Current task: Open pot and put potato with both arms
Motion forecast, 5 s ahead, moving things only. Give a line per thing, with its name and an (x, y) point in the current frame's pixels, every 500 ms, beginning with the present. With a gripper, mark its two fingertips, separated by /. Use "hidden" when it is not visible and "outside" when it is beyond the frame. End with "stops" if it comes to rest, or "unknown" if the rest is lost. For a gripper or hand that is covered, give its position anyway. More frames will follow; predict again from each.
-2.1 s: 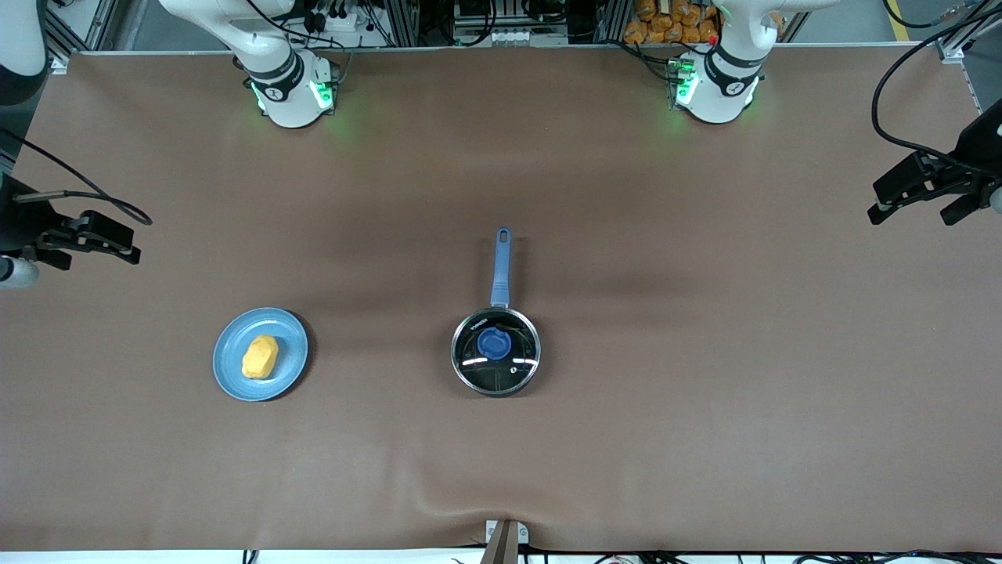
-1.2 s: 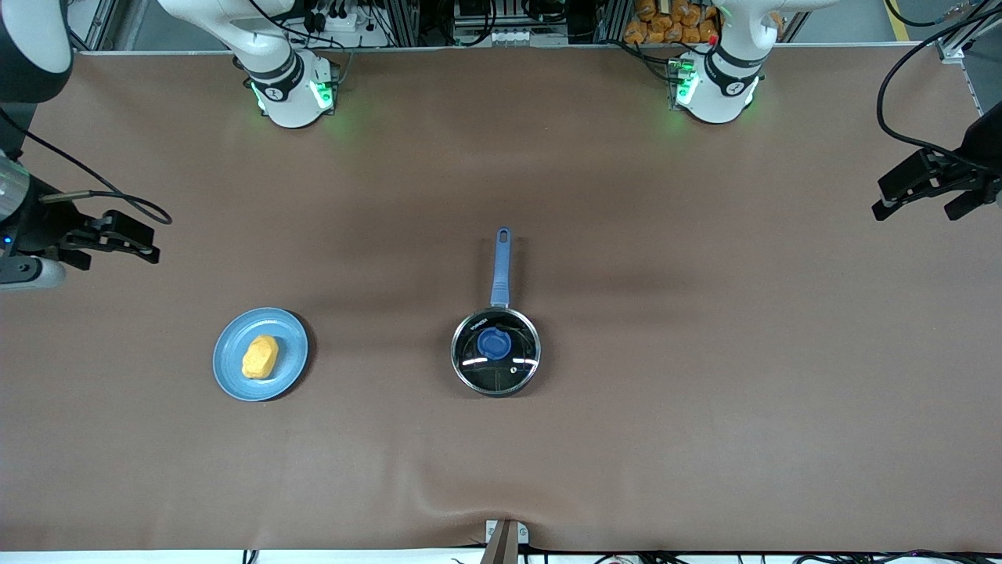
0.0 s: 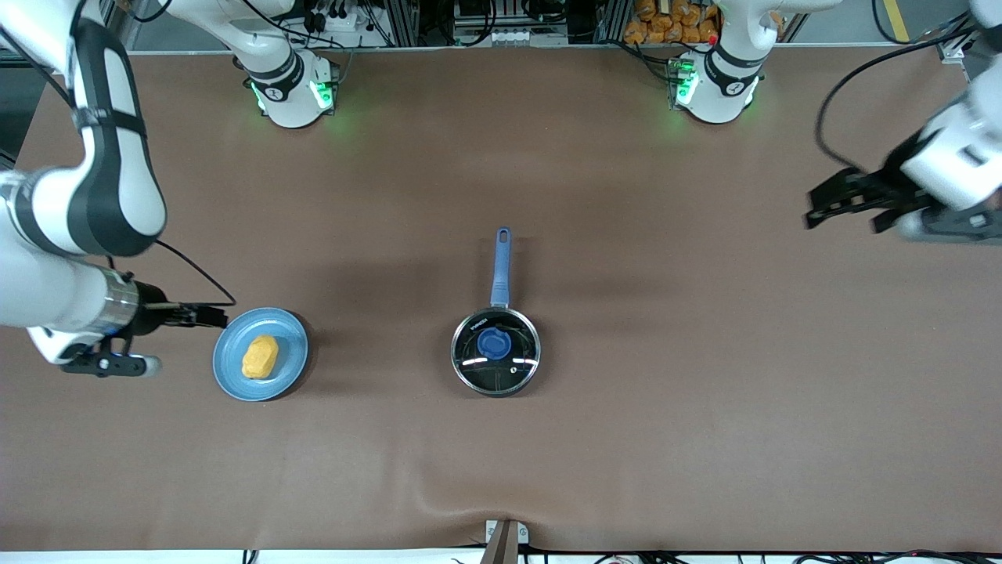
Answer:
yellow potato: (260, 357) (260, 357) (260, 357) (260, 357) (260, 357) (259, 358) (256, 360) (266, 356) (300, 345) (342, 334) (389, 321)
glass lid with blue knob: (496, 351) (496, 351) (496, 351) (496, 351) (496, 351) (496, 351) (496, 351) (496, 351) (514, 350) (538, 349) (622, 342)
robot's left gripper: (810, 224)/(872, 227) (677, 255)/(734, 255) (559, 293)/(612, 295) (499, 319)/(547, 324) (478, 333)/(524, 337) (478, 338)/(524, 343) (475, 343)/(520, 347) (473, 346)/(517, 349) (474, 350)/(502, 350) (508, 347)/(539, 345) (631, 334)/(661, 334)
robot's right gripper: (175, 320)/(222, 322) (217, 330)/(256, 335) (231, 346)/(268, 352) (241, 350)/(277, 357) (243, 351)/(278, 358) (252, 354)/(275, 357) (248, 357)/(272, 358) (255, 351)/(280, 351) (291, 338)/(317, 340) (332, 326)/(359, 328) (389, 308)/(417, 311)

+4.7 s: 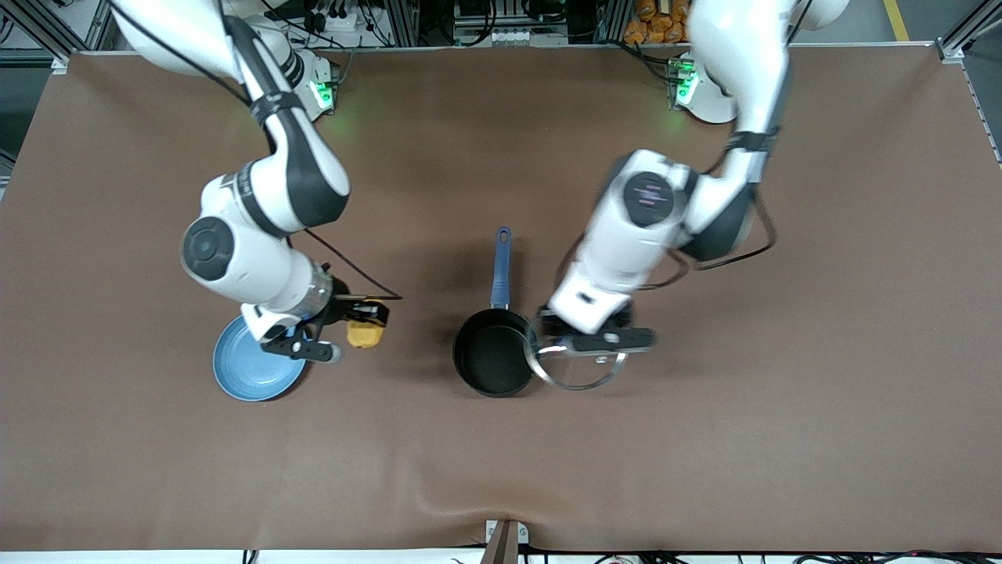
yellow potato: (365, 327) (408, 317) (452, 316) (490, 343) (496, 357) (500, 361) stops
glass lid with blue knob: (576, 345) (656, 340) (715, 336) (709, 336) (698, 340) stops
robot's left gripper: (549, 343)/(580, 340) (671, 332)/(699, 331) (701, 334)/(728, 335) (694, 331)/(728, 334) (702, 337)/(744, 340) (741, 335)/(787, 337) (798, 300)/(850, 305) (860, 262)/(922, 265) (863, 263)/(928, 265) (867, 260)/(934, 263) (886, 223)/(955, 224)
robot's right gripper: (354, 319)/(380, 322) (406, 301)/(434, 304) (447, 307)/(475, 309) (482, 341)/(510, 340) (484, 354)/(511, 351) (486, 357)/(512, 355) (491, 359)/(516, 356) (483, 365)/(526, 360) (432, 356)/(482, 353) (284, 332)/(342, 335) (148, 292)/(212, 295)

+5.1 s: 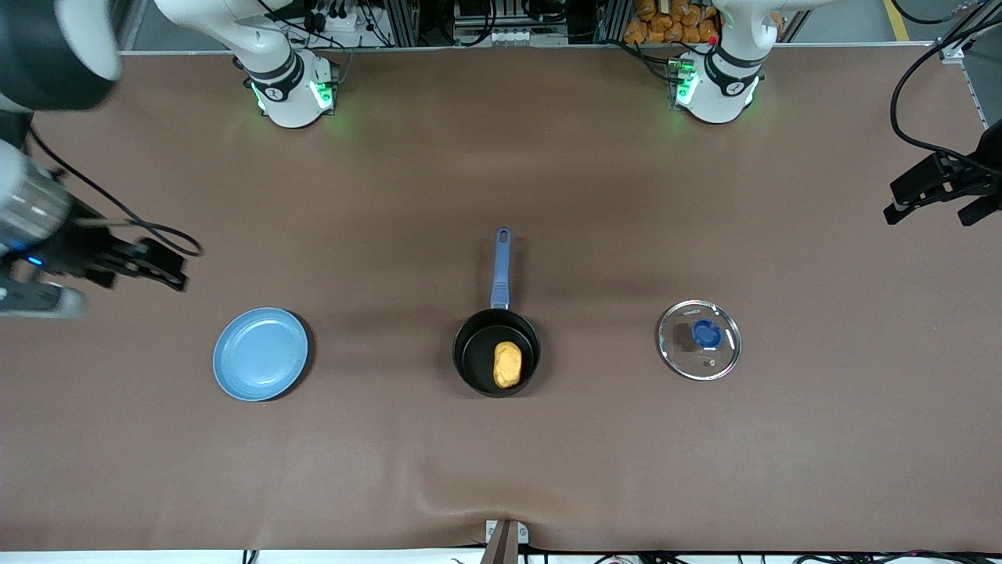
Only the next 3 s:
robot's left gripper: (889, 220)/(958, 221) (888, 230)/(956, 229) (883, 233)/(950, 232) (883, 233)/(950, 231) (880, 232)/(948, 230) (862, 232)/(928, 227) (872, 232)/(941, 226)
robot's right gripper: (125, 285)/(189, 287) (55, 245)/(127, 248) (61, 248)/(133, 251) (60, 253)/(132, 255) (62, 253)/(134, 255) stops

